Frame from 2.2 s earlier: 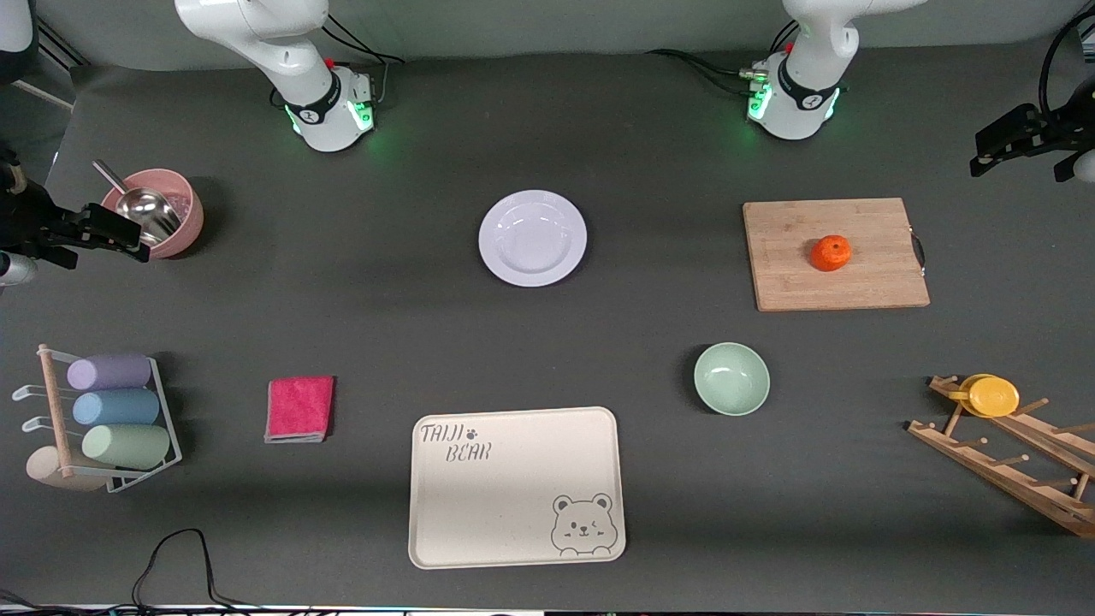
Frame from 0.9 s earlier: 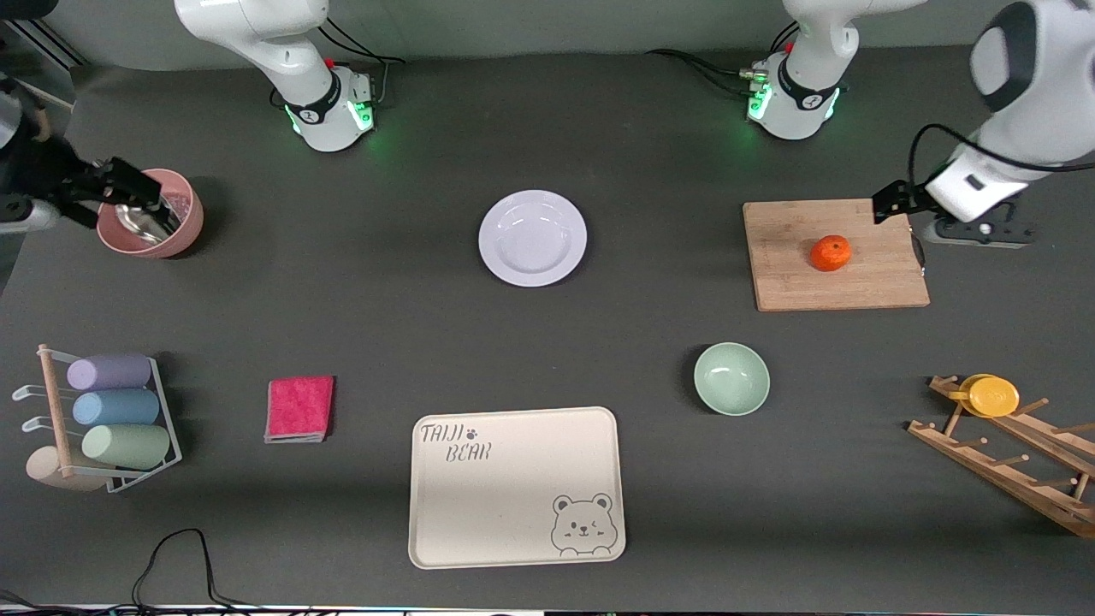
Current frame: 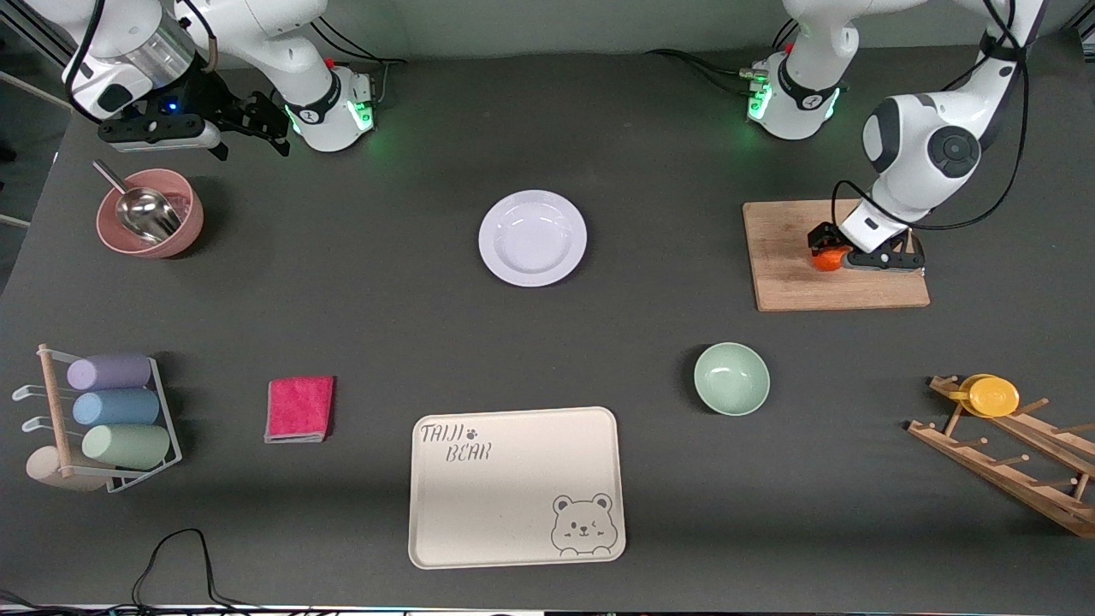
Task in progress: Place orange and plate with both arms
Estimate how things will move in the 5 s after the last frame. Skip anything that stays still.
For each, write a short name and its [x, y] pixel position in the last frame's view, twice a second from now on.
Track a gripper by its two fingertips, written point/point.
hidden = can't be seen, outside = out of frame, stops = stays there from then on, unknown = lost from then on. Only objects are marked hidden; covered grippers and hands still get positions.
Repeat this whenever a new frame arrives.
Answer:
orange: [828, 257] [827, 259] [830, 262] [812, 243] [724, 204] [611, 187] [548, 210] [541, 228] [534, 246] stops
robot's left gripper: [817, 252]/[862, 254] [817, 254]/[848, 256] [816, 260]/[848, 261] [803, 247]/[840, 248] [716, 197]/[757, 194] [571, 175]/[609, 172] [528, 215]/[562, 209] [515, 235]/[546, 230] [514, 241]/[551, 236] [522, 251]/[566, 245] [607, 245]/[661, 241]
robot's right gripper: [228, 156]/[285, 152] [251, 155]/[304, 147] [291, 175]/[323, 157] [346, 196]/[363, 174] [385, 224]/[393, 202] [401, 240]/[406, 221] [401, 246]/[406, 230] [401, 248]/[407, 232] stops

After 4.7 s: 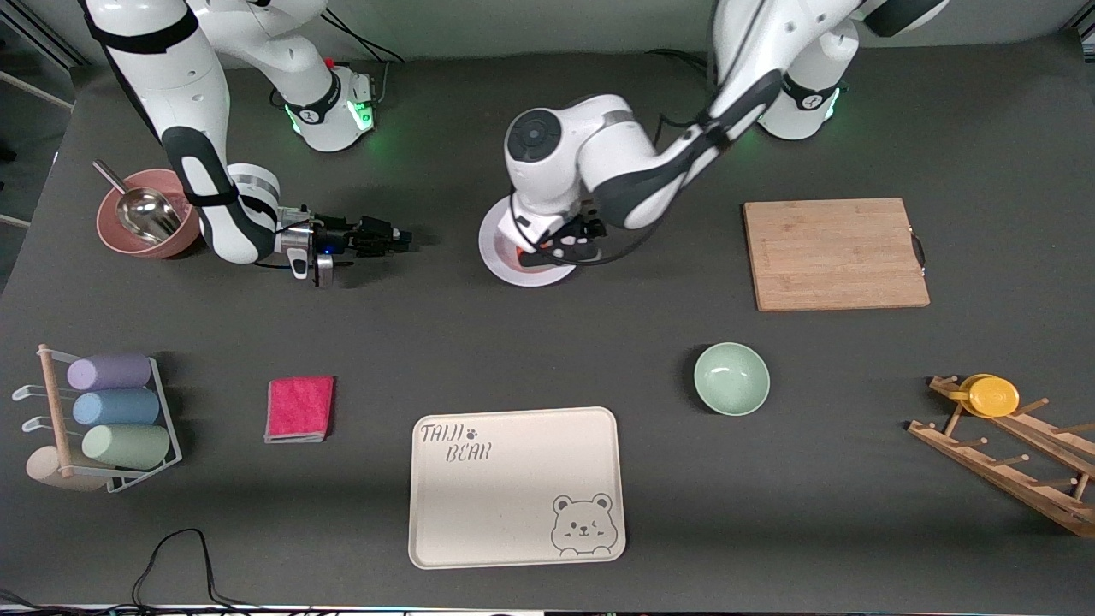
orange: [532, 252] [532, 252] [532, 252] [532, 252] [533, 251] [534, 250] [534, 255] [533, 261] [525, 315] [519, 412] [517, 465]
pale lavender plate: [532, 238] [532, 238] [532, 238] [532, 238] [533, 237] [535, 236] [536, 241] [535, 247] [529, 300] [524, 394] [522, 447]
robot's left gripper: [542, 249]/[589, 243] [666, 252]/[725, 249] [850, 272]/[917, 266] [976, 261]/[1047, 248] [1045, 233]/outside [1025, 222]/outside [1013, 226]/[1090, 218] [988, 230]/[1061, 226] [980, 235]/[1054, 233] [975, 213]/[1050, 211] [971, 209]/[1045, 208]
robot's right gripper: [408, 245]/[411, 237] [411, 250]/[414, 242] [444, 253]/[447, 244] [475, 254]/[480, 246] [483, 255]/[487, 246] [498, 251]/[501, 243] [500, 251]/[500, 250] [492, 258]/[492, 256] [484, 305]/[484, 304] [470, 412]/[470, 411] [461, 482]/[462, 482]

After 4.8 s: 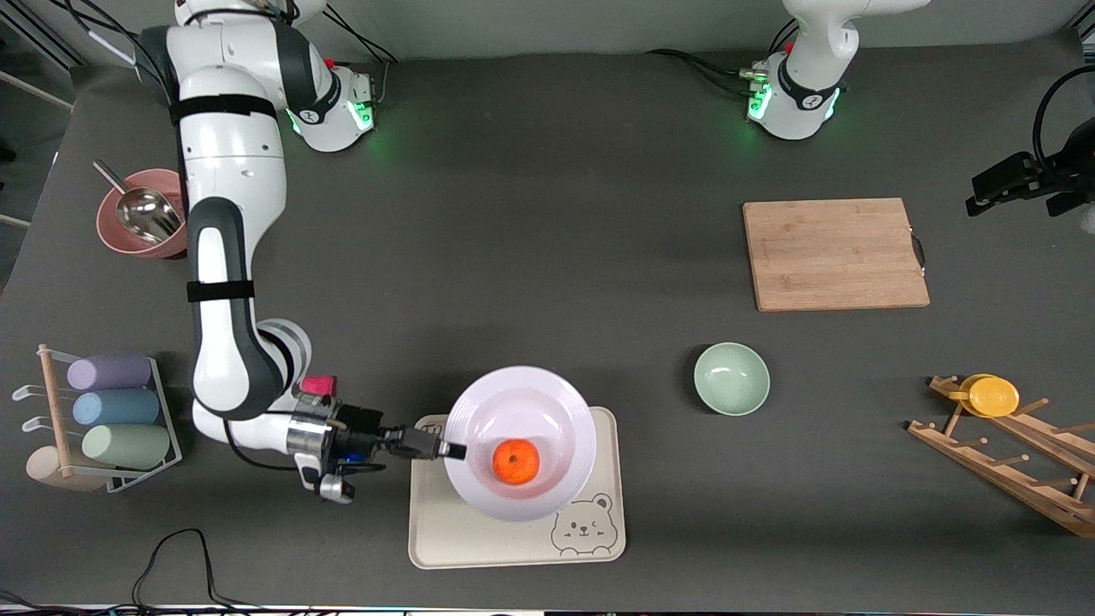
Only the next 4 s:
orange: [515, 462] [520, 469] [524, 476] stops
pale lavender plate: [520, 443] [525, 451] [529, 459] stops
robot's left gripper: [973, 209]/[1048, 208] [968, 210]/[1042, 210] [966, 216]/[1039, 215] [952, 229]/[1022, 228] [946, 231]/[1016, 231] [951, 236]/[1022, 236] [964, 234]/[1036, 233] stops
robot's right gripper: [467, 452]/[467, 452] [476, 487]/[476, 487] [481, 479]/[482, 479] [488, 472]/[489, 472] [484, 473]/[490, 471] [468, 475]/[480, 470] [382, 470]/[405, 459] [236, 410]/[280, 387] [103, 297]/[167, 279]

